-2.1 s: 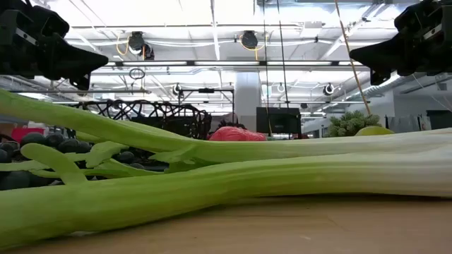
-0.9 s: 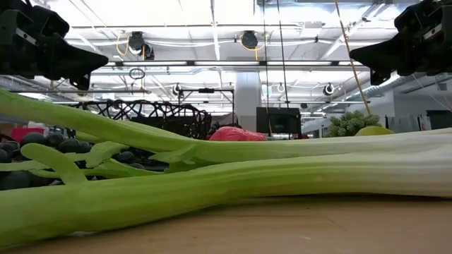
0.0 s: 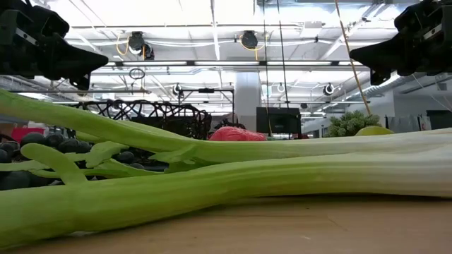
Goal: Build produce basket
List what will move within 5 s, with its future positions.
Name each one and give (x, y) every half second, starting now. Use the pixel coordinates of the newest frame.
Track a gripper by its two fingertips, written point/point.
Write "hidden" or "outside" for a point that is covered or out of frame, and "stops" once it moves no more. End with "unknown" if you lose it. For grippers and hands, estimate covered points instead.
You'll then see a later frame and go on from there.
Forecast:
robot's left gripper: (107, 61)/(107, 61) (107, 61)/(107, 61) (107, 61)/(107, 61) (107, 61)/(107, 61) (107, 61)/(107, 61) (107, 61)/(107, 61) (107, 62)/(107, 61) (110, 64)/(110, 64) (110, 65)/(110, 64) (93, 0)/outside outside
robot's right gripper: (351, 59)/(351, 59) (351, 58)/(351, 58) (351, 58)/(351, 58) (351, 58)/(351, 58) (351, 58)/(351, 58) (349, 52)/(349, 52) outside outside outside outside outside

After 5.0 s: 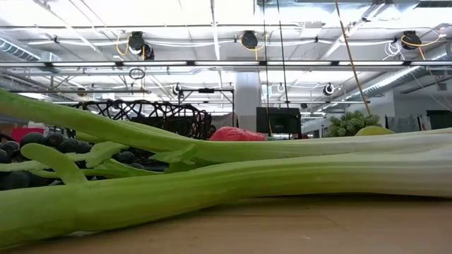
green celery bunch: (226, 168) (226, 168) (226, 168) (226, 168) (226, 168) (226, 168) (232, 172) (263, 121) (302, 55) (327, 3) (304, 3)
robot's left gripper: outside outside outside outside outside outside outside outside outside (142, 0)/outside (147, 16)/(141, 8)
robot's right gripper: outside outside outside/(276, 7) (303, 56)/(293, 84) (323, 102)/(310, 124) (329, 128)/(312, 146) (338, 155)/(325, 166) (307, 107)/(302, 116) outside outside outside

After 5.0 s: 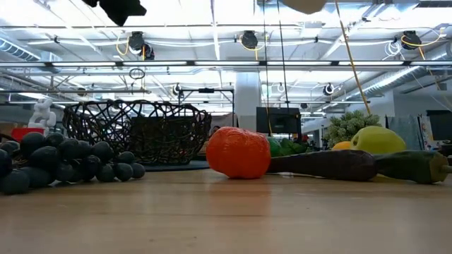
green celery bunch: (304, 3) hidden hidden (294, 2) (293, 3) (292, 4) (291, 5) (284, 5) (245, 3) (177, 12) (169, 50)
robot's left gripper: (147, 16)/(141, 8) (178, 19)/(171, 11) outside outside outside outside outside outside outside outside (162, 44)/(164, 43)

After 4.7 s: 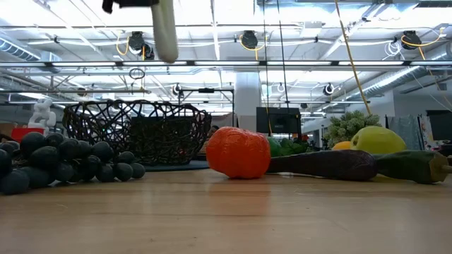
green celery bunch: (163, 20) (173, 71) (170, 93) (170, 106) (171, 120) (174, 126) stops
robot's left gripper: (157, 5)/(159, 3) (165, 60)/(168, 59) (162, 86)/(165, 86) (161, 99)/(165, 99) (160, 99)/(167, 99) (159, 79)/(167, 77) (141, 39)/(142, 34) (139, 11)/(137, 5) (139, 9)/(136, 4) (143, 16)/(140, 10) (154, 20)/(151, 14)
robot's right gripper: outside outside outside outside outside outside outside (284, 34)/(292, 50) (286, 29)/(294, 54) (404, 39)/(415, 70) outside

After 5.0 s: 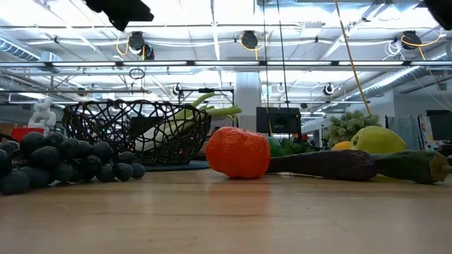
red and yellow mango: hidden hidden hidden hidden hidden (446, 10) (423, 16) (374, 59) hidden (266, 2) (265, 6)
robot's left gripper: (154, 20)/(151, 14) (154, 20)/(151, 14) (156, 16)/(153, 10) (157, 13)/(154, 7) (157, 13)/(154, 7) (157, 13)/(154, 7) (157, 13)/(154, 7) outside outside outside (258, 2)/outside
robot's right gripper: outside outside outside outside outside outside outside (332, 56)/(336, 74) outside/(261, 1) outside/(247, 1) (248, 2)/(250, 18)

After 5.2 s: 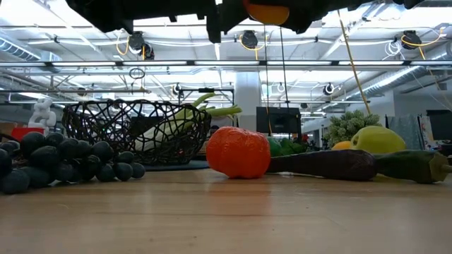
red and yellow mango: (264, 8) (262, 4) (207, 1) (163, 36) (168, 73) (173, 109) (175, 133) (174, 138) (173, 142) stops
robot's left gripper: (268, 1)/outside outside outside (166, 40)/(173, 39) (175, 98)/(184, 98) (174, 117)/(184, 119) (173, 114)/(187, 117) (174, 73)/(185, 72) (171, 59)/(175, 55) (180, 35)/(179, 27) (158, 20)/(151, 6)
robot's right gripper: (249, 3)/(250, 19) outside/(252, 17) (260, 15)/(258, 35) (262, 14)/(261, 34) (262, 14)/(261, 34) (262, 15)/(261, 34) (262, 14)/(261, 34) (266, 24)/(264, 42) (271, 37)/(269, 54) (284, 64)/(283, 78) (280, 70)/(281, 83)

